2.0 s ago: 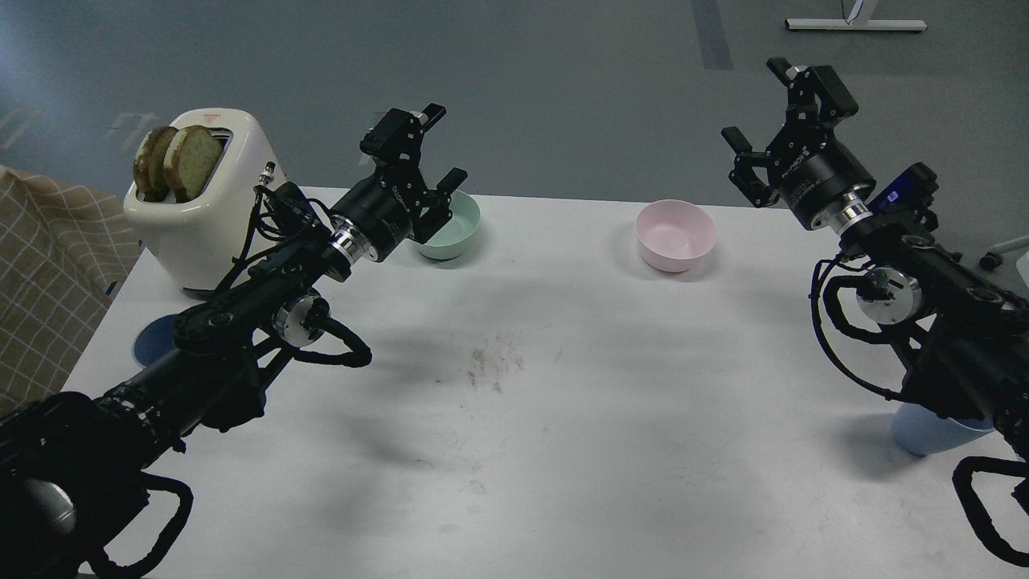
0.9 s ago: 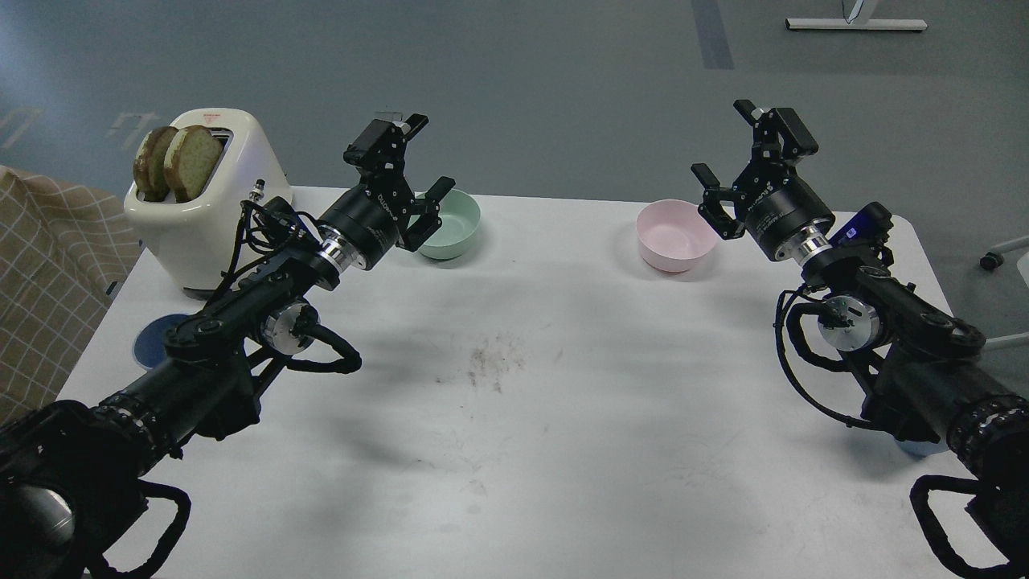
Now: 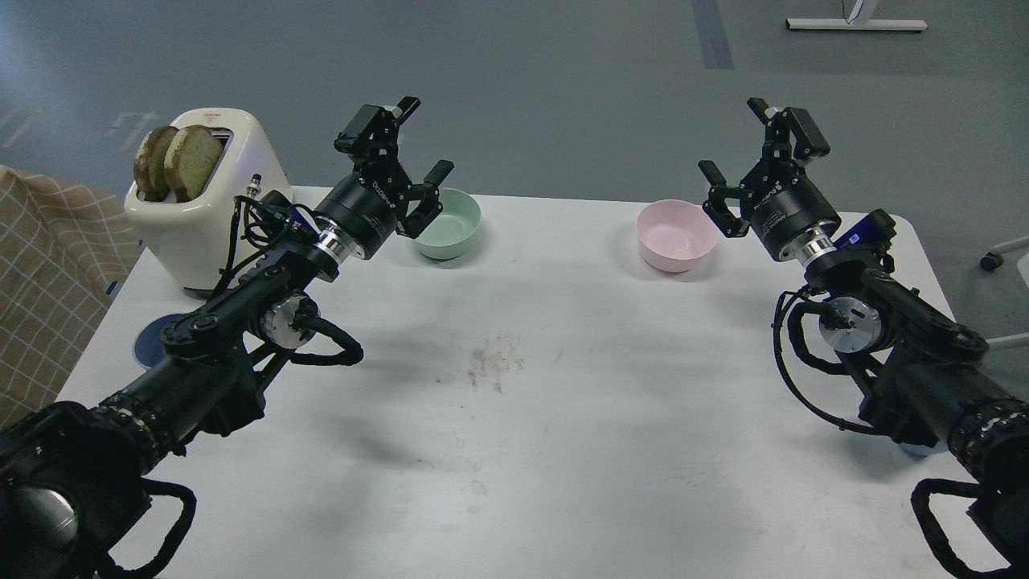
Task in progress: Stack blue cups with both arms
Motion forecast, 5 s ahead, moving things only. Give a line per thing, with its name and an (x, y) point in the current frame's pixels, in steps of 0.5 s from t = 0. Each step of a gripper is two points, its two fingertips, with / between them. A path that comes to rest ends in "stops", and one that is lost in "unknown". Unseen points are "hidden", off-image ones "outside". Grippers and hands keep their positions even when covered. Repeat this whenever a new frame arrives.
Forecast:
robot's left gripper: (412, 101)/(446, 159) (410, 101)/(446, 159) (412, 102)/(449, 160) (417, 100)/(453, 158) (425, 99)/(461, 157) (384, 47)/(412, 110) (314, 80)/(301, 119) (151, 216)/(96, 214) (159, 319)/(103, 312) (173, 344)/(128, 340) (159, 334)/(159, 334)
robot's right gripper: (754, 101)/(706, 157) (754, 100)/(706, 157) (755, 101)/(707, 158) (758, 102)/(710, 158) (769, 90)/(721, 148) (776, 88)/(728, 146) (781, 86)/(732, 144) (785, 82)/(736, 141) (785, 75)/(735, 134) (786, 80)/(737, 139) (792, 81)/(742, 140)

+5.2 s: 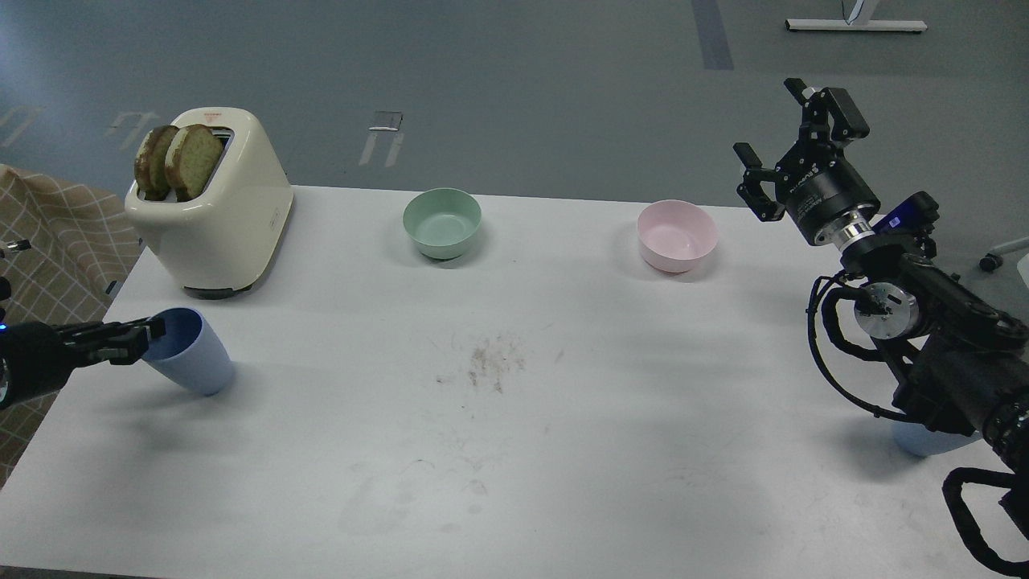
blue cup: (186, 351) (247, 290) (397, 255) (535, 319) (554, 337) (566, 353) (564, 362) stops
robot's left gripper: (159, 326)/(159, 326) (195, 258)/(195, 258) (394, 208)/(394, 208) (535, 293)/(535, 293) (554, 310)/(554, 310) (559, 327)/(559, 327) (570, 343)/(546, 289) (597, 194)/(555, 153) outside/(503, 1) outside/(492, 41) outside/(527, 67)
robot's right gripper: (791, 81)/(741, 140) (810, 29)/(756, 93) outside outside outside outside outside outside (951, 39)/(962, 95) outside outside

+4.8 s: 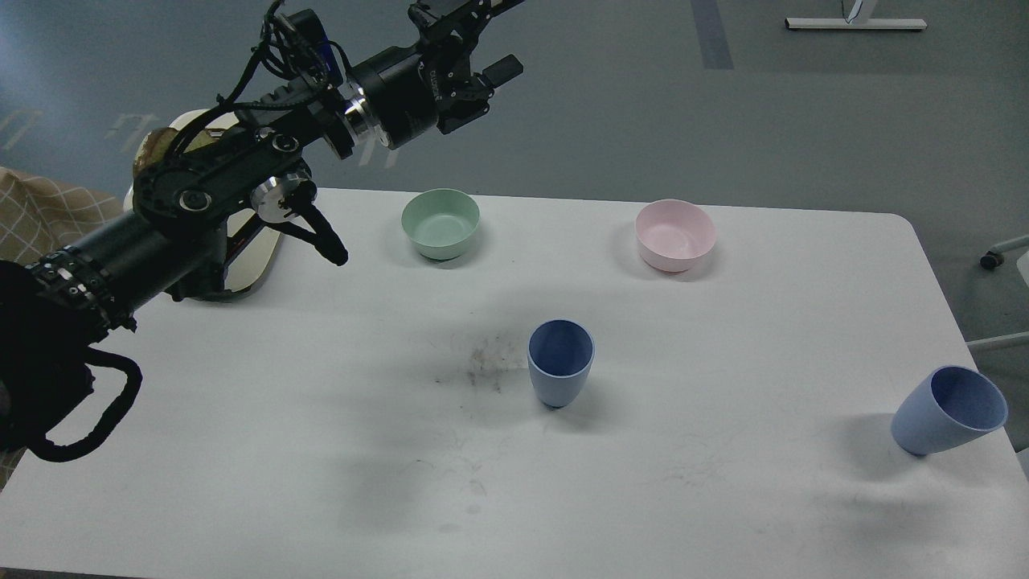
blue cup: (949, 412) (949, 412) (949, 412) (923, 404) (911, 344) (904, 241) (752, 217) (624, 264) (575, 303) (563, 316) (572, 318)
robot's left gripper: outside/(520, 62) (527, 14)/(526, 81) (522, 25)/(522, 91) (517, 41)/(518, 105) (516, 39)/(517, 104) (525, 36)/(526, 101) (521, 32)/(521, 97) (517, 30)/(518, 96) (511, 28)/(512, 94) stops
robot's right gripper: outside (996, 383)/outside (963, 400)/(992, 405) (947, 400)/(947, 400) (954, 359)/(954, 359) (934, 227)/(934, 227) (760, 187)/(760, 187) (617, 246)/(617, 246) (589, 280)/(589, 280) (577, 292)/(577, 292) (587, 294)/(587, 294)

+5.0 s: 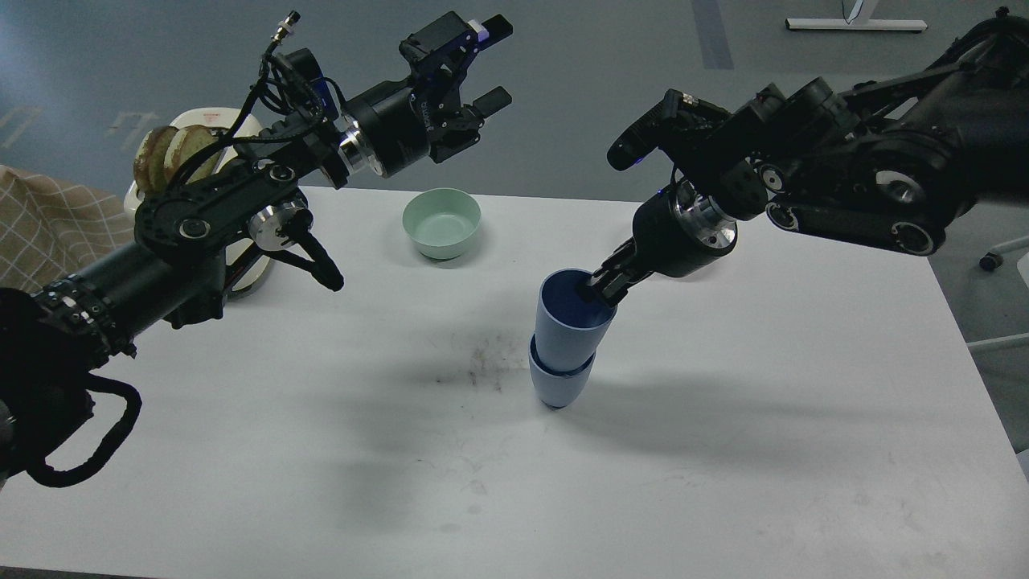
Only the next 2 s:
blue cup: (572, 318) (568, 338) stops
robot's left gripper: (504, 26)/(506, 92) (503, 27)/(504, 92) (489, 13)/(493, 80) (414, 14)/(428, 79) unknown
robot's right gripper: (587, 294)/(587, 294) (579, 299)/(599, 279) (584, 141)/(639, 120) outside unknown

